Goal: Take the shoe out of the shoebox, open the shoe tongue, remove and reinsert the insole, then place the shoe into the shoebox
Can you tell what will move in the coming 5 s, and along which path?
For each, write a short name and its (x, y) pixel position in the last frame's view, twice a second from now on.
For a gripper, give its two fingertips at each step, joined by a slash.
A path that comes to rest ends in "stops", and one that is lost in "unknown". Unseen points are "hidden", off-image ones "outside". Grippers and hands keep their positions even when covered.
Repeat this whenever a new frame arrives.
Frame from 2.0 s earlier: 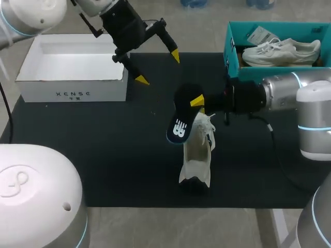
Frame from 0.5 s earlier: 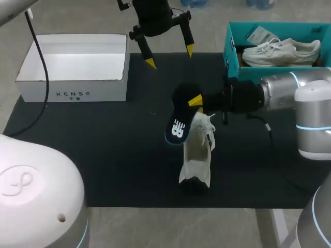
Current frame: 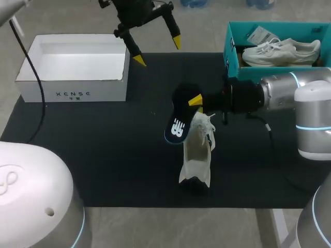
robot's left gripper: (176, 49)/(147, 64) (154, 64)/(132, 86) (147, 68)/(133, 95) (148, 69)/(134, 96) (149, 73)/(137, 98) (147, 88)/(144, 112) (162, 102)/(157, 127) (175, 95)/(169, 122) (176, 91)/(170, 119) (180, 93)/(176, 113) (179, 106)/(179, 106)

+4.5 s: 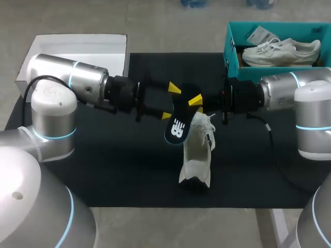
black insole with white logo: (183, 112) (181, 113) (179, 114) (177, 115) (175, 119) (172, 122) (171, 124) stops
robot's left gripper: (180, 93)/(176, 113) (179, 106)/(179, 106) (181, 106)/(181, 106) (173, 109)/(173, 109) (168, 112)/(168, 112) (166, 116)/(166, 116) stops
robot's right gripper: (189, 104)/(189, 106) (189, 104)/(189, 106) (190, 104)/(190, 106) (205, 87)/(211, 107) (205, 82)/(224, 103) (219, 96)/(245, 104) (231, 101)/(255, 104) (240, 101)/(264, 103) (251, 103)/(276, 103) stops

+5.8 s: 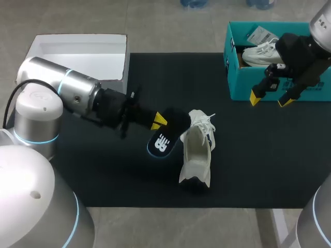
black insole with white logo: (169, 132) (170, 149) (185, 154) (188, 153) (191, 151) (194, 149) (197, 146) (196, 149) (196, 148) stops
robot's left gripper: (166, 125)/(166, 125) (169, 143)/(169, 143) (184, 149)/(184, 149) (184, 151)/(184, 151) (188, 148)/(187, 148) (189, 145)/(189, 145) (191, 145)/(191, 145) (194, 139)/(188, 148) (195, 143)/(189, 151) (190, 147)/(190, 147) (194, 147)/(193, 147)

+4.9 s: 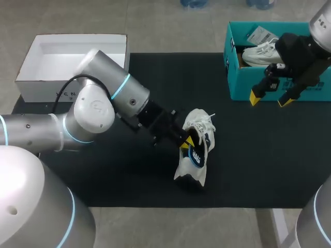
robot's left gripper: (193, 147)/(192, 147) (196, 140)/(188, 150) (194, 150)/(193, 151) (190, 145)/(190, 146) (193, 145)/(190, 149) (195, 146)/(188, 154) (191, 148)/(191, 149) (192, 148)/(192, 149) (197, 142)/(188, 152) (193, 149)/(193, 150) (191, 153)/(190, 153)

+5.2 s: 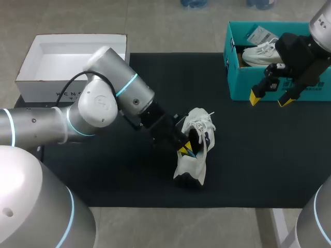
robot's left gripper: (191, 153)/(191, 153) (193, 136)/(180, 147) (195, 132)/(171, 147) (195, 133)/(171, 148) (195, 134)/(170, 148) (177, 144)/(168, 148) (178, 150)/(178, 150) (182, 152)/(182, 152) (186, 149)/(186, 149) (187, 151)/(187, 151) (186, 155)/(186, 155)
robot's right gripper: (252, 104)/(278, 105) (252, 104)/(278, 105) (253, 104)/(279, 105) (280, 107)/(307, 109) (286, 111)/(313, 113) stops

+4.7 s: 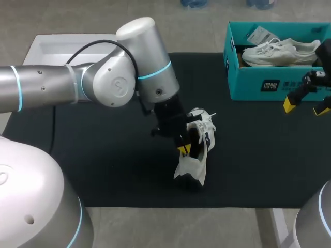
robot's left gripper: (188, 152)/(188, 152) (187, 155)/(187, 155) (188, 153)/(188, 153) (187, 158)/(187, 158) (189, 153)/(189, 153) (184, 152)/(184, 152) (182, 156)/(182, 156) (188, 156)/(188, 156) (187, 163)/(187, 163) (192, 159)/(192, 159) (191, 162)/(191, 162)

